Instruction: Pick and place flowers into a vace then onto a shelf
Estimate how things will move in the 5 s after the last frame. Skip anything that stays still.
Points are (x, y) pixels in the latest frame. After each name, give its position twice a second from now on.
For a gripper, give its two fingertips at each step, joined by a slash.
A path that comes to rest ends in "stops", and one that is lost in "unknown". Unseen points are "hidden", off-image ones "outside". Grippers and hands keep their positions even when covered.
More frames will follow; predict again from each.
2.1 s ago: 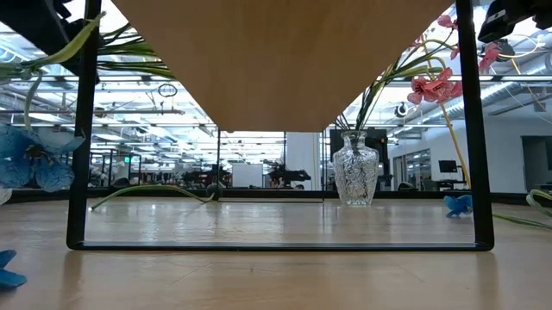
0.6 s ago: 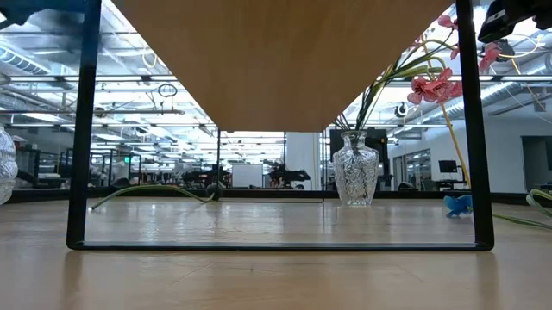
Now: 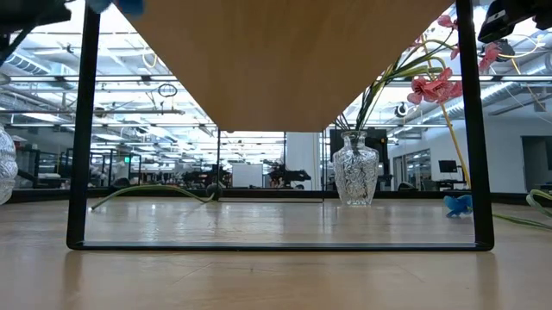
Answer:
bunch of blue flowers: (62, 7) (62, 10) (58, 17) (60, 25) (66, 36) (70, 41) (73, 43) stops
round cut-glass vase: (2, 155) (2, 151) (5, 146) stops
robot's left gripper: (71, 14)/(70, 13) (48, 34)/(47, 33) (30, 50)/(25, 46) (30, 53)/(19, 43) (33, 31)/(22, 20) (51, 3)/outside outside outside outside outside outside

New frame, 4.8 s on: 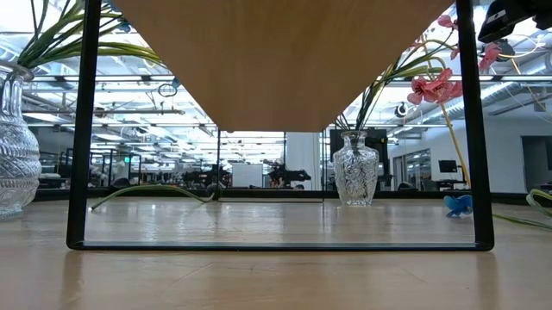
single flower with long green stem: (157, 191) (157, 191) (157, 191) (157, 191) (157, 191) (157, 191) (157, 191) (157, 191) (157, 191) (157, 191) (157, 180)
robot's left gripper: outside outside (173, 3)/(173, 3) (191, 87)/(192, 86) (176, 115)/(177, 114) (171, 141)/(172, 141) (173, 157)/(175, 156) (166, 177)/(177, 174) (165, 184)/(173, 183) (163, 195)/(170, 195) (167, 194)/(168, 195)

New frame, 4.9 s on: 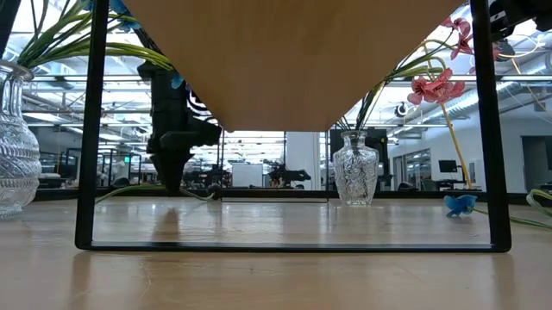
single flower with long green stem: (157, 190) (156, 137) (156, 83) (145, 36) hidden hidden hidden hidden (7, 9) (12, 22) (24, 34)
robot's left gripper: (167, 194)/(168, 195) (170, 169)/(171, 169) (174, 85)/(174, 85) (173, 16)/(173, 16) outside outside outside outside outside outside (75, 3)/(74, 3)

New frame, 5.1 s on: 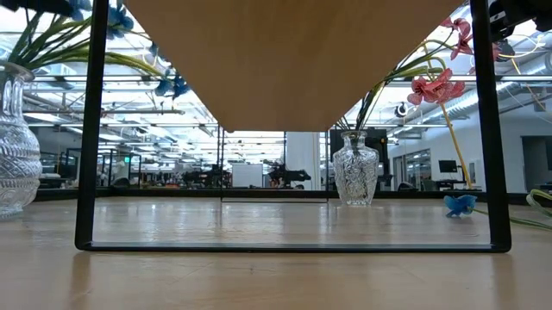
bunch of blue flowers: (81, 53) (88, 40) (76, 36) (80, 37) (83, 37) (87, 38) (90, 41) (93, 45) (95, 47) stops
single flower with long green stem: (26, 36) (38, 48) (22, 46) (21, 47) (20, 47) (19, 47) (16, 49) (14, 51) stops
round cut-glass vase: (9, 144) (25, 146) (21, 144) (26, 145) (30, 146) (35, 147) stops
robot's left gripper: (74, 13)/(74, 13) (69, 56)/(68, 55) (56, 63)/(55, 62) (66, 60)/(54, 47) (73, 66)/(49, 35) (73, 40)/(44, 3) (58, 45)/(27, 12) (62, 47)/(43, 25) (58, 29)/(39, 6) outside outside

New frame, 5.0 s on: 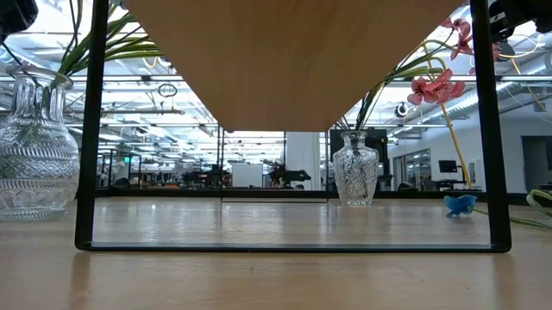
robot's right gripper: outside outside/(469, 0) outside/(469, 0) outside/(469, 0) outside/(469, 0) outside/(469, 0) outside/(469, 0) (470, 0)/(469, 1) (470, 9)/(468, 10) stops

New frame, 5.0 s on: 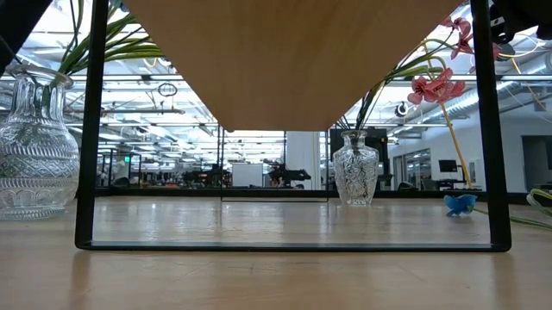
robot's left gripper: outside (502, 18)/outside (507, 26)/(525, 7) outside outside outside outside outside outside outside outside
robot's right gripper: (470, 12)/(468, 13) (470, 15)/(469, 16) (470, 18)/(468, 18) (470, 18)/(468, 19) (470, 21)/(468, 22) (470, 21)/(468, 22) outside outside outside outside (499, 18)/(467, 53)

